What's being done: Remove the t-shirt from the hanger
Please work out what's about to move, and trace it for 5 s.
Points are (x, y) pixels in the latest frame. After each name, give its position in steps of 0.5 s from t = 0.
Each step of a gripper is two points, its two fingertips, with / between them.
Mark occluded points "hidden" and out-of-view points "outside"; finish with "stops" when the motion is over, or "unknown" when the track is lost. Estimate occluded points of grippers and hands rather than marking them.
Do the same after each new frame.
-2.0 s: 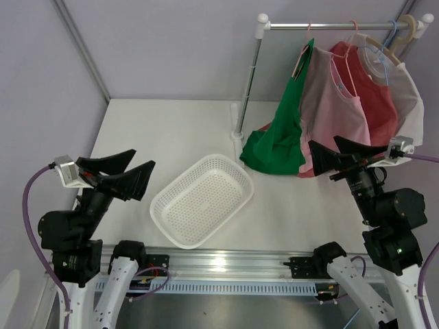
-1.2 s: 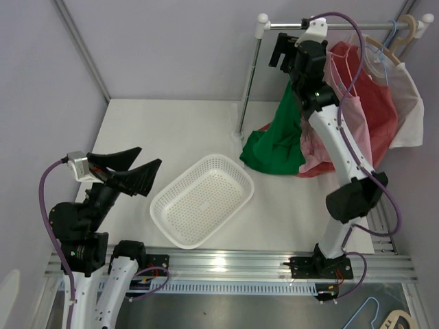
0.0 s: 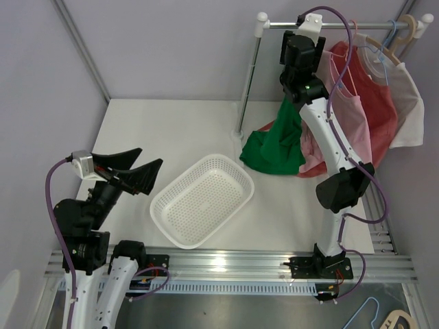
green t-shirt: (281, 130) (282, 130) (282, 131) (283, 133) (294, 145) (286, 154) (292, 147) (296, 152) (289, 182) (271, 168) (204, 120)
pink t-shirt: (329, 117) (329, 117) (329, 117) (328, 119) (319, 122) (318, 121) (318, 121) (318, 121) (318, 121) (318, 121) (314, 125)
pink wire hanger: (303, 56) (309, 56) (308, 56) (310, 60) (328, 87) (313, 100) (320, 97) (327, 99) (331, 119) (355, 176) (335, 166)
robot's left gripper: (141, 147)/(160, 157) (141, 148)/(161, 157) (141, 148)/(161, 157) (146, 142)/(165, 152) (224, 135)/(232, 162) (272, 169)/(276, 198) (298, 168)/(302, 195) (299, 203)/(299, 203) (294, 230)/(294, 230) (277, 125)/(277, 126) (186, 60)/(186, 60)
robot's right gripper: (295, 50)/(313, 53) (305, 44)/(320, 48) (309, 51)/(309, 51) (307, 48)/(307, 48) (335, 72)/(335, 72) (313, 84)/(313, 84) (314, 82)/(314, 82) (325, 81)/(325, 81) (320, 91)/(320, 91) (346, 130)/(346, 130) (328, 130)/(328, 130)

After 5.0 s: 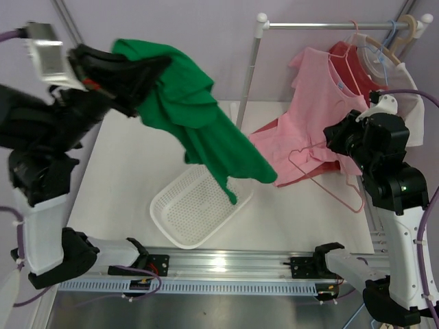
green t-shirt: (199, 117) (184, 202) (182, 214) (181, 218) stops
pink t-shirt: (314, 125) (314, 125) (317, 125) (319, 125) (320, 126) (319, 126) (315, 123) (313, 124) (302, 124) (305, 121) (310, 140)
red t-shirt: (351, 114) (351, 114) (350, 114) (348, 114) (348, 114) (347, 115) (340, 119) (340, 120) (336, 121) (335, 122) (332, 123)
pink wire hanger: (333, 164) (324, 129) (302, 77) (287, 55) (282, 58) (279, 59) (278, 63) (282, 64) (277, 60) (278, 63) (279, 63)
pink wire hanger: (344, 69) (344, 69) (343, 67) (342, 66) (342, 67) (342, 67) (341, 67) (341, 67) (341, 66) (344, 64) (350, 91)
robot's left gripper: (174, 55)/(174, 55) (219, 161)/(219, 161) (213, 198)/(213, 198) (207, 212)/(210, 212) (194, 180)/(212, 184) (192, 162)/(212, 168) (213, 129)/(234, 137) (217, 121)/(238, 128) (217, 118)/(237, 125) (222, 118)/(242, 129) (291, 156)/(296, 185)
robot's right gripper: (327, 129)/(327, 129) (321, 92)/(321, 92) (300, 51)/(300, 51) (289, 36)/(289, 36) (276, 40)/(276, 40) (280, 49)/(299, 52) (341, 52)/(362, 59) (335, 52)/(352, 58) (338, 55)/(338, 55) (342, 53)/(342, 53) (347, 96)/(347, 96)

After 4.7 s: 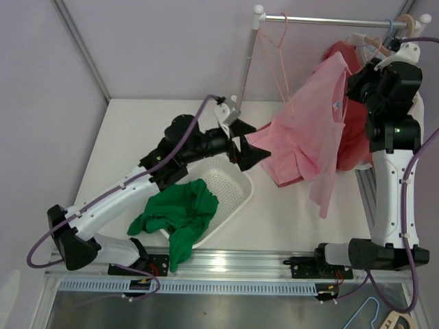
pink t-shirt: (308, 134) (312, 145) (314, 149) (315, 166) (298, 172) (286, 171) (287, 177) stops
pink wire hanger: (350, 86) (350, 96) (350, 101) (350, 106) (340, 134) (338, 154) (346, 153) (342, 107) (338, 68) (331, 57) (321, 59)
robot's left gripper: (256, 130)/(271, 152) (309, 177)/(310, 203) (340, 180)/(341, 185) (324, 219)/(324, 219) (306, 198)/(306, 198) (316, 99)/(316, 99) (282, 197)/(282, 197) (304, 151)/(308, 154) (278, 152)/(296, 166) (268, 158)/(286, 171) (267, 167)/(284, 180)
robot's right gripper: (350, 77)/(350, 77) (348, 95)/(348, 95) (345, 98)/(345, 98) (350, 92)/(350, 92) (345, 107)/(345, 107) (342, 149)/(342, 149) (355, 129)/(355, 129) (350, 77)/(350, 77) (347, 45)/(347, 45) (333, 46)/(333, 46) (325, 46)/(325, 46)

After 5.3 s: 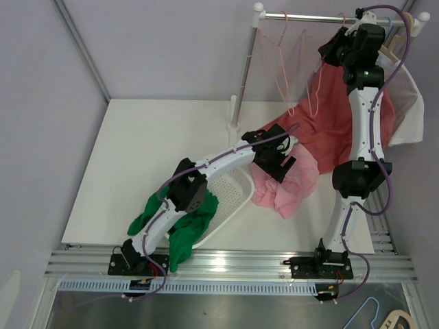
pink t-shirt: (285, 180) (283, 176) (270, 158) (230, 134) (200, 160) (190, 188) stops
red t-shirt: (332, 123) (332, 123) (332, 123) (332, 123) (332, 123) (331, 123) (327, 125) (323, 125) (318, 125) (317, 135) (312, 164)
white t-shirt: (383, 97) (383, 99) (383, 98) (383, 98) (383, 98) (382, 99) (380, 100) (377, 102) (373, 104) (369, 105) (364, 108)
pink wire hanger: (316, 62) (316, 67) (326, 68) (318, 67) (321, 67) stops
blue wire hanger: (374, 64) (374, 64) (374, 64) (374, 64) (374, 64) (373, 64) (371, 64) (367, 64) (361, 63) (358, 76) (358, 118)
robot's left gripper: (268, 171)/(282, 182) (274, 184)/(274, 184) (269, 141)/(269, 141) (217, 109)/(217, 109) (189, 144)/(189, 144) (198, 189)/(198, 189) (203, 192)/(206, 192) (184, 175)/(205, 175) (171, 163)/(194, 163) (162, 150)/(185, 154) (245, 163)/(257, 189)
robot's right gripper: (320, 50)/(320, 50) (318, 56)/(318, 56) (316, 54)/(336, 60) (327, 51)/(351, 60) (369, 59)/(395, 72) (360, 55)/(382, 65) (358, 48)/(376, 54) (363, 45)/(369, 47) (362, 44)/(362, 44) (363, 42)/(363, 42) (363, 102)/(363, 102)

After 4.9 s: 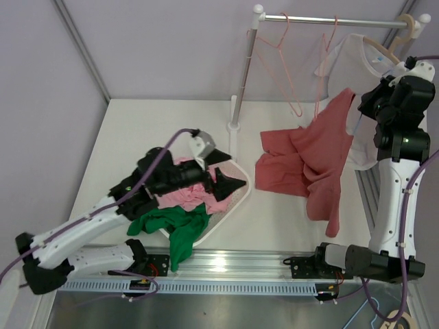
red t-shirt: (313, 162) (311, 170) (310, 166) (306, 171) (301, 184) (291, 186) (290, 187) (290, 184) (290, 180) stops
blue wire hanger: (359, 115) (349, 130) (344, 128) (342, 130) (341, 143) (339, 165) (345, 162) (347, 120) (345, 90) (345, 70) (342, 66)
robot's left gripper: (231, 156)/(245, 180) (303, 201)/(303, 228) (341, 196)/(341, 200) (335, 221)/(335, 221) (313, 254)/(313, 254) (312, 150)/(312, 150) (295, 185)/(295, 185) (280, 195)/(287, 200) (280, 189)/(297, 201) (283, 190)/(288, 194) (278, 196)/(278, 196)
robot's right gripper: (366, 96)/(366, 96) (356, 108)/(356, 108) (348, 106)/(348, 106) (344, 105)/(344, 105) (342, 108)/(342, 108) (345, 138)/(345, 138) (364, 135)/(364, 135) (358, 90)/(358, 90) (353, 61)/(353, 61) (351, 41)/(351, 41) (345, 42)/(345, 42)

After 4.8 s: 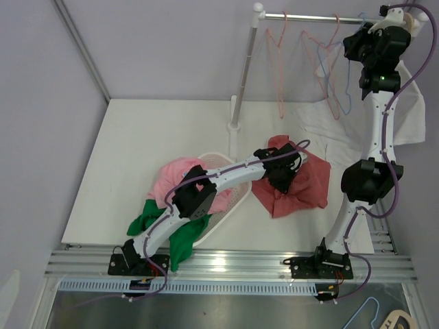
red t-shirt: (290, 180) (286, 181) (239, 176) (173, 133) (183, 170) (191, 185) (196, 192) stops
white t-shirt: (364, 108) (364, 108) (364, 108) (364, 108) (364, 108) (364, 108) (364, 108) (361, 107) (359, 106) (357, 105) (348, 146)
blue wire hanger: (341, 66) (345, 67) stops
wooden hanger: (389, 47) (389, 47) (389, 47) (389, 47) (389, 47) (389, 47) (389, 47) (387, 46) (386, 45) (390, 41) (396, 94)
robot's left gripper: (284, 193)/(284, 194) (274, 183)/(274, 183) (224, 137)/(224, 137) (160, 96)/(161, 96) (194, 156)/(194, 156) (188, 164)/(188, 165) (191, 185)/(191, 185) (193, 189)/(211, 186) (164, 149)/(185, 153) (172, 144)/(192, 154) (239, 148)/(248, 167)
robot's right gripper: (346, 40)/(346, 40) (341, 53)/(347, 54) (340, 55)/(362, 63) (374, 40)/(403, 49) (398, 44)/(424, 53) (382, 55)/(399, 61) (382, 47)/(398, 51) (377, 47)/(384, 48) (379, 47)/(380, 47) (382, 38)/(383, 38) (389, 97)/(389, 98)

